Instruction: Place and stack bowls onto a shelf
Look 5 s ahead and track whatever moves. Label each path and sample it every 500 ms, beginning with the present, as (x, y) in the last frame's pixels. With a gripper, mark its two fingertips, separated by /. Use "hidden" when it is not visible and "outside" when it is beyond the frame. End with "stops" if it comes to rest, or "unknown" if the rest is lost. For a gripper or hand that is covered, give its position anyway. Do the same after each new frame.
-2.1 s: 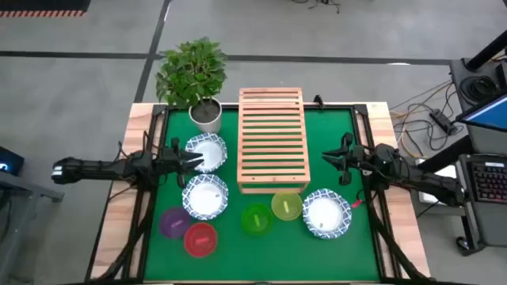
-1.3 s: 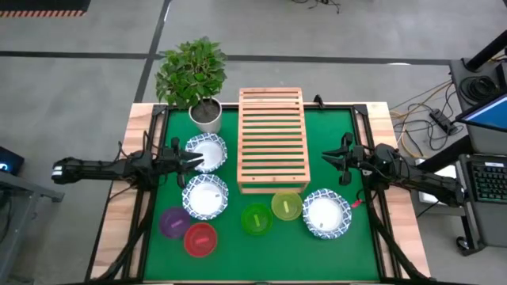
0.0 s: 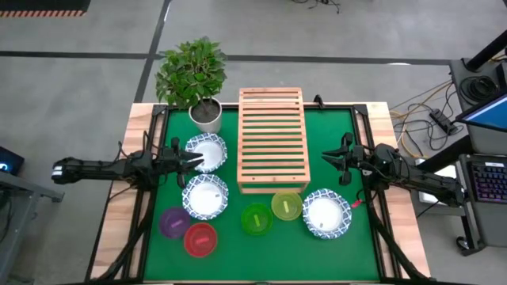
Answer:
robot's right gripper: (321, 157)/(321, 155) (321, 157)/(321, 155) (330, 169)/(328, 167) (344, 170)/(342, 168) (350, 165)/(352, 163) (339, 170)/(340, 168) (335, 185)/(338, 179) (327, 193)/(329, 185) (326, 194)/(327, 188) (328, 194)/(328, 194) (331, 201)/(331, 201)

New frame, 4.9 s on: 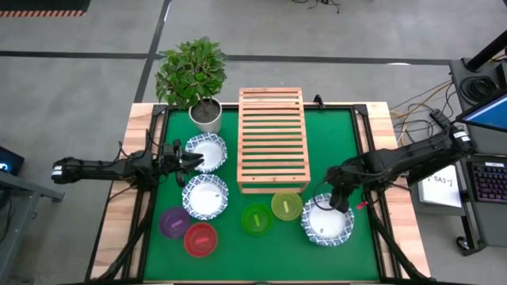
blue-patterned white paper bowl: (327, 219) (326, 221) (325, 212) (324, 209) (325, 208) (329, 207) (329, 205) (329, 205) (330, 203) (330, 202) (320, 195)
robot's right gripper: (331, 200)/(331, 200) (334, 201)/(334, 201) (331, 192)/(332, 191) (332, 194)/(333, 191) (330, 196)/(330, 195) (339, 195)/(344, 190) (320, 206)/(322, 199) (322, 232)/(324, 225) (323, 228)/(325, 222) (324, 224)/(324, 223) (329, 222)/(329, 222)

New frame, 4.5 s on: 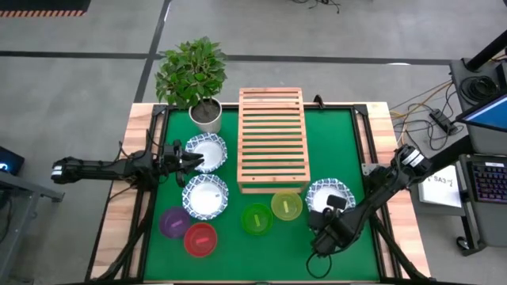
blue-patterned white paper bowl: (330, 202) (320, 195) (310, 188) (294, 148) (284, 106) (276, 104) stops
robot's left gripper: (204, 156)/(204, 159) (204, 156)/(204, 159) (204, 156)/(204, 159) (204, 156)/(204, 159) (204, 156)/(204, 159) (204, 157)/(204, 160) (204, 157)/(205, 160) (205, 163)/(205, 164) (201, 169)/(200, 171) (175, 182)/(177, 185) (165, 199)/(168, 203)
robot's right gripper: (324, 224)/(324, 223) (329, 222)/(329, 222) (323, 204)/(323, 204) (301, 164)/(301, 164) (286, 119)/(286, 119) (274, 124)/(275, 123) (275, 127)/(277, 119) (288, 160)/(289, 152) (293, 195)/(293, 189) stops

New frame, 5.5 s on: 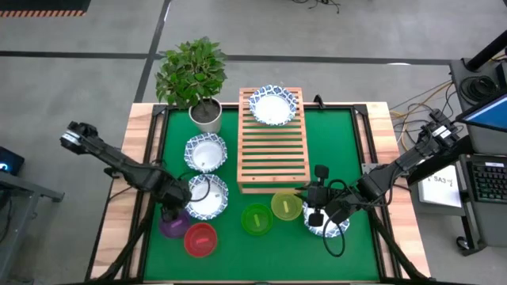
purple plastic bowl: (175, 222) (175, 222) (174, 222) (177, 226) (208, 200) (240, 174) (272, 149) (271, 144) stops
robot's left gripper: (169, 199)/(171, 208) (173, 203)/(175, 211) (172, 209)/(172, 209) (175, 209)/(175, 210) (220, 167)/(220, 167) (256, 142)/(256, 142) (266, 134)/(266, 134) (264, 128)/(266, 133) (256, 145)/(257, 153) (246, 193)/(245, 201) (231, 182)/(231, 191)
robot's right gripper: (294, 194)/(295, 191) (294, 193)/(295, 190) (294, 194)/(295, 191) (295, 197)/(295, 193) (299, 203)/(299, 199) (303, 199)/(303, 196) (304, 198)/(304, 195) (304, 199)/(304, 195) (301, 201)/(301, 198) (303, 203)/(303, 199) (327, 192)/(328, 189)

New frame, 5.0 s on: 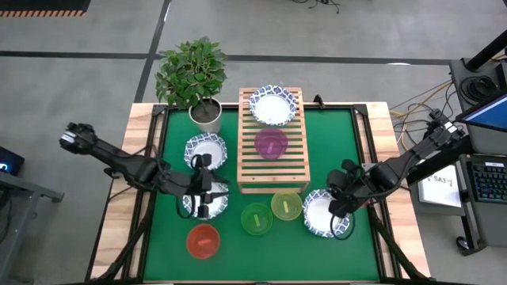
blue-patterned white paper bowl: (326, 213) (326, 213) (326, 213) (326, 213) (320, 219) (314, 227) (297, 160) (280, 93) (272, 98) (272, 102) (272, 104)
robot's left gripper: (231, 182)/(231, 191) (227, 179)/(227, 187) (227, 179)/(228, 187) (227, 179)/(228, 187) (228, 179)/(229, 187) (228, 175)/(229, 183) (225, 172)/(227, 180) (218, 170)/(220, 178) (218, 171)/(219, 178) (216, 171)/(218, 178) (213, 174)/(216, 180)
robot's right gripper: (327, 192)/(328, 189) (330, 192)/(332, 188) (327, 194)/(330, 184) (325, 198)/(327, 190) (327, 202)/(327, 202) (317, 203)/(317, 203) (302, 132)/(302, 132) (298, 82)/(298, 82) (286, 87)/(287, 87) (289, 84)/(293, 83) (305, 103)/(307, 100)

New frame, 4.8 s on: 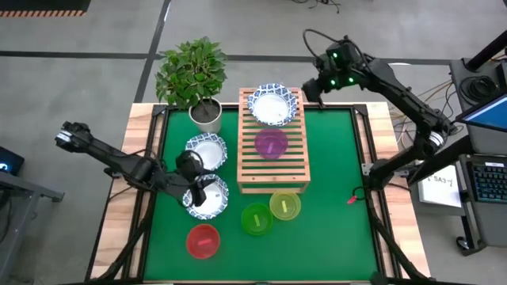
red plastic bowl: (203, 241) (203, 241) (203, 241) (203, 241) (203, 241) (203, 241) (203, 241) (197, 247) (195, 253) (222, 237) (248, 176)
robot's left gripper: (213, 173)/(216, 179) (211, 174)/(214, 180) (209, 197)/(210, 203) (213, 222)/(215, 228) (194, 234)/(196, 241) (186, 229)/(188, 236) (185, 227)/(188, 234) (189, 230)/(192, 237) (190, 240)/(191, 240) (223, 224)/(223, 224) (242, 154)/(242, 154)
robot's right gripper: (302, 88)/(306, 86) (301, 135)/(301, 133) (297, 184)/(297, 181) (296, 178)/(295, 176) stops

